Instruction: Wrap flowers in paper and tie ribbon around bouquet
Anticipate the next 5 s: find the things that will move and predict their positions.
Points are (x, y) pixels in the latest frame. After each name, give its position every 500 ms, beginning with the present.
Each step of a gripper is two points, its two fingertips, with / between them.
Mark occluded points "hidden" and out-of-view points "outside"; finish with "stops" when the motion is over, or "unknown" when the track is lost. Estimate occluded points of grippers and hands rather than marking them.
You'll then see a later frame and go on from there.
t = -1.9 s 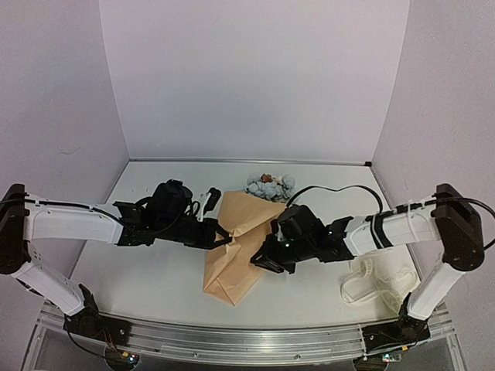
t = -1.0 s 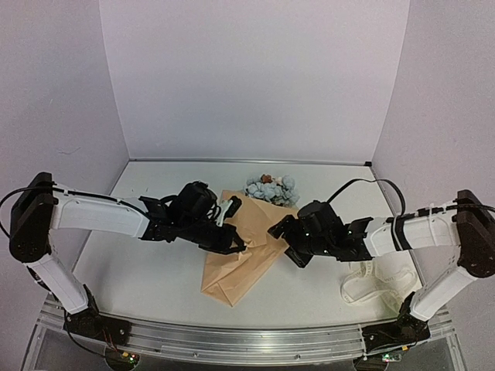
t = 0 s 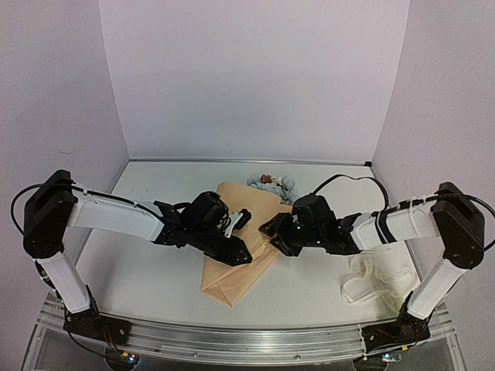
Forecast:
brown wrapping paper: (244, 240) (244, 241) (250, 244) (254, 245) (251, 244) (247, 241) (247, 245) (250, 248) (252, 246) stops
blue artificial flowers: (271, 192) (270, 192) (271, 192) (271, 192) (271, 192) (269, 190) (267, 192) (266, 194) (262, 191) stops
left gripper: (251, 262)/(252, 259) (246, 263)/(248, 260) (238, 274)/(241, 271) (234, 283)/(237, 279) (226, 266)/(229, 263) (220, 249)/(222, 246) (222, 253)/(223, 250) (227, 261)/(228, 258) (232, 264)/(235, 261) (236, 268)/(238, 265) (238, 273)/(240, 270)
right gripper: (259, 229)/(271, 242) (262, 241)/(268, 246) (272, 257)/(277, 261) (277, 266)/(288, 271) (275, 258)/(288, 264) (274, 248)/(281, 252) (277, 250)/(282, 252) (281, 251)/(286, 253) (282, 246)/(288, 248) (278, 246)/(285, 248) (268, 251)/(275, 253)

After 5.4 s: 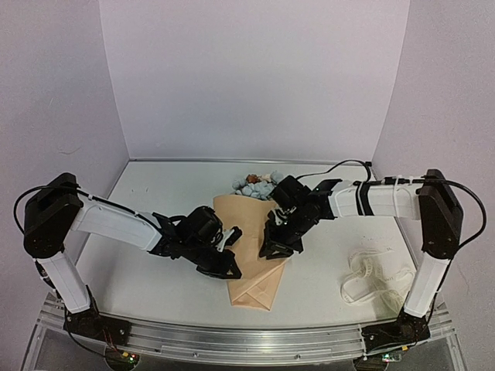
left gripper: (239, 278)/(241, 275) (238, 280)/(240, 277) (233, 290)/(235, 287) (235, 289)/(237, 286) (235, 292)/(237, 289) (236, 304)/(238, 301) (235, 280)/(237, 277) (231, 267)/(233, 263) (230, 250)/(233, 247) (227, 233)/(230, 230) (216, 213)/(221, 209)
right gripper: (260, 256)/(267, 258) (254, 272)/(261, 276) (254, 276)/(260, 279) (253, 277)/(259, 280) (253, 277)/(259, 280) (253, 277)/(259, 280) (254, 277)/(259, 280) (254, 278)/(260, 280) (256, 279)/(261, 281) (257, 280)/(263, 282) (259, 278)/(267, 280)

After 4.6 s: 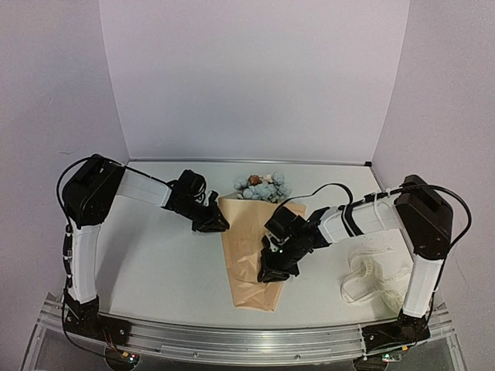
left gripper: (227, 230)/(230, 227) (215, 210)/(219, 207) (203, 191)/(209, 186) (211, 194)/(217, 189) (226, 223)/(233, 218) (224, 227)/(231, 222) (220, 222)/(228, 217) (220, 221)/(227, 216) (219, 222)/(227, 217) (218, 224)/(227, 219) (223, 224)/(231, 219)
right gripper: (258, 280)/(263, 282) (259, 278)/(268, 280) (261, 275)/(273, 278) (279, 267)/(288, 270) (285, 277)/(292, 279) (283, 272)/(289, 275) (292, 258)/(310, 261) (341, 272)/(363, 272) (360, 268)/(383, 270) (358, 249)/(377, 263) (356, 242)/(369, 253)

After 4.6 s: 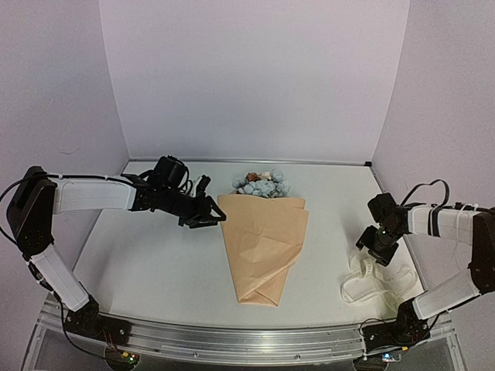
cream printed ribbon: (376, 281) (374, 280) (372, 278) (361, 276) (348, 273) (342, 272) (341, 272) (336, 271) (327, 269) (322, 268) (309, 271)
left gripper: (218, 224)/(227, 219) (223, 224)/(232, 219) (228, 224)/(238, 220) (247, 227)/(253, 223) (269, 231)/(271, 226) (279, 224)/(280, 220) (270, 223)/(271, 219) (259, 221)/(260, 217) (245, 216)/(245, 212) (237, 212)/(237, 209) (207, 205)/(208, 201)
right gripper: (357, 247)/(376, 262) (356, 242)/(368, 251) (354, 237)/(359, 240) (323, 227)/(327, 229) (287, 215)/(292, 218) (266, 211)/(271, 214) (275, 214)/(290, 227) (297, 227)/(318, 243) (339, 257)/(363, 264) (353, 264)/(370, 268) (367, 262)/(372, 265)

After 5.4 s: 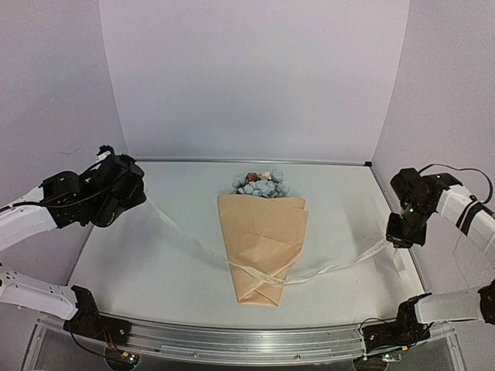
brown wrapping paper: (261, 243) (261, 243) (261, 243) (261, 243) (261, 243) (261, 243) (258, 242) (255, 236) (254, 227) (254, 227) (251, 240)
blue artificial flowers: (261, 187) (261, 187) (261, 187) (261, 187) (261, 187) (261, 187) (261, 186) (258, 182) (256, 177) (261, 179) (258, 188)
cream printed ribbon: (278, 280) (265, 274) (259, 275) (253, 278) (249, 280) (249, 280) (249, 279) (249, 281) stops
left gripper: (145, 197)/(144, 192) (111, 237)/(113, 234) (107, 255)/(112, 252) (93, 246)/(119, 226) (118, 236)/(150, 213) (184, 232)/(203, 221) (209, 242)/(224, 232) (221, 243)/(233, 235) (228, 236)/(237, 230) (229, 234)/(235, 229) (224, 246)/(230, 242)
right gripper: (391, 243)/(397, 247) (393, 260)/(398, 260) (382, 267)/(401, 267) (351, 254)/(375, 258) (314, 247)/(340, 254) (281, 246)/(305, 255) (278, 244)/(297, 251) (278, 240)/(293, 243) (277, 231)/(291, 233) (279, 230)/(291, 230) (278, 243)/(290, 242)

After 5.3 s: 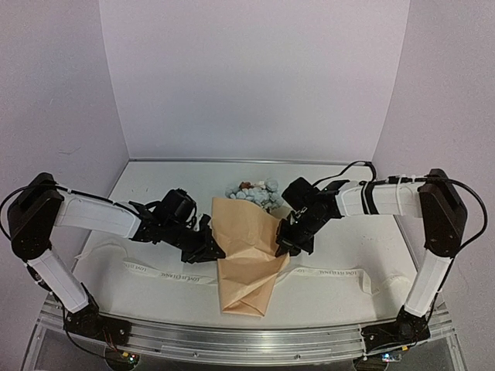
brown wrapping paper: (247, 254) (249, 257) (252, 261) (254, 263) stops
cream printed ribbon: (249, 284) (249, 284) (249, 284) (249, 284) (249, 282) (249, 280) (254, 275) (281, 271) (299, 271) (301, 270) (308, 264)
left gripper: (220, 259)/(226, 256) (181, 266)/(193, 253) (139, 273)/(157, 249) (116, 273)/(136, 246) (123, 259)/(137, 241) (130, 245)/(137, 236) (155, 217)/(158, 214) (256, 229)/(259, 225) (311, 269)/(314, 265) (310, 269)/(314, 266) (322, 251)/(325, 248)
right gripper: (276, 256)/(289, 255) (296, 262)/(315, 262) (317, 268)/(342, 270) (332, 269)/(359, 273) (340, 264)/(358, 267) (348, 259)/(358, 262) (352, 254)/(356, 256) (350, 255)/(354, 255) (349, 252)/(353, 251) (345, 243)/(349, 243) (340, 243)/(344, 242)

